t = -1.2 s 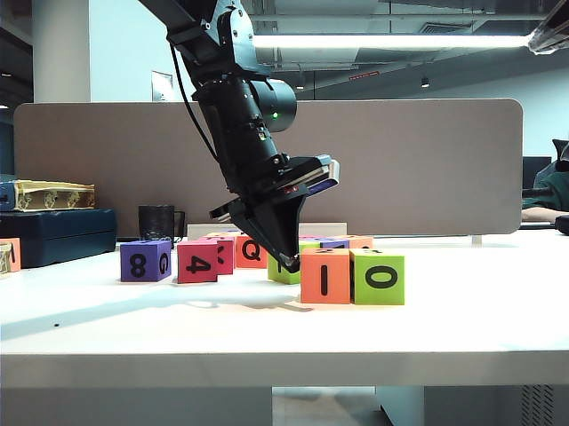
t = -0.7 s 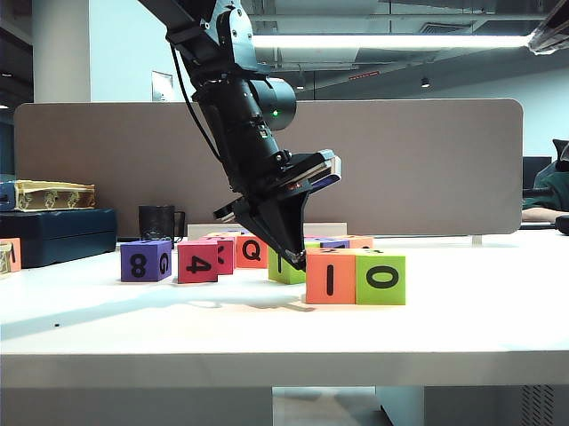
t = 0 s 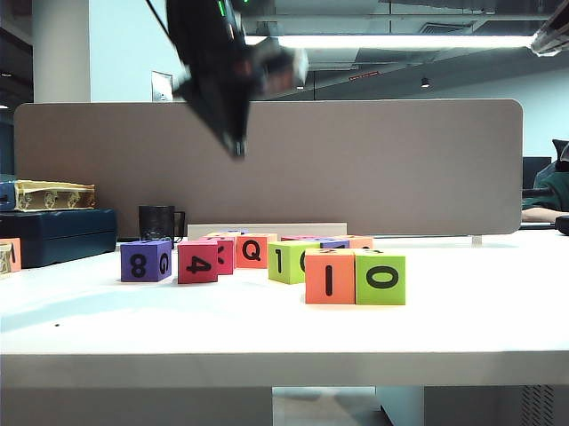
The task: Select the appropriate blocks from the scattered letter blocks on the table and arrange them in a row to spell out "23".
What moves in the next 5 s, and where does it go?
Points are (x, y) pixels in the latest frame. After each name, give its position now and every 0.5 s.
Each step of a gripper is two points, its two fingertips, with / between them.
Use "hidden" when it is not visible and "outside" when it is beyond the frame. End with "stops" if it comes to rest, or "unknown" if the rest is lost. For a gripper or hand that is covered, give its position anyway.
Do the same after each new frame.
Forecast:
robot's left gripper: (242, 158)/(242, 158) (189, 8)/(190, 7) (27, 54)/(28, 54) outside outside outside outside outside outside outside outside
robot's right gripper: (518, 52)/(518, 52) (515, 46)/(515, 46) (514, 46)/(514, 46) (515, 46)/(515, 46) (528, 65)/(528, 65) stops

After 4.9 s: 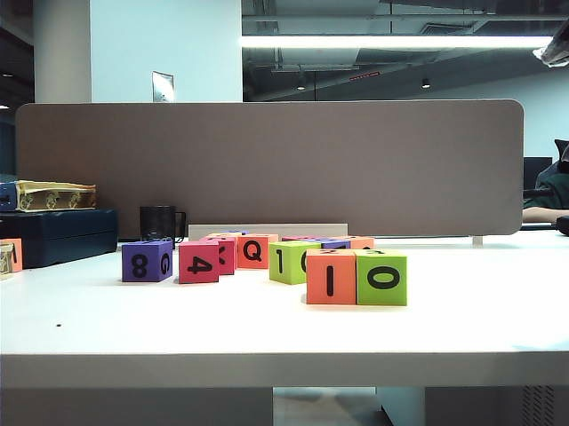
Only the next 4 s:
robot's right gripper: (530, 64)/(530, 64) (530, 64)/(530, 64) (560, 50)/(560, 50) outside outside outside outside outside outside

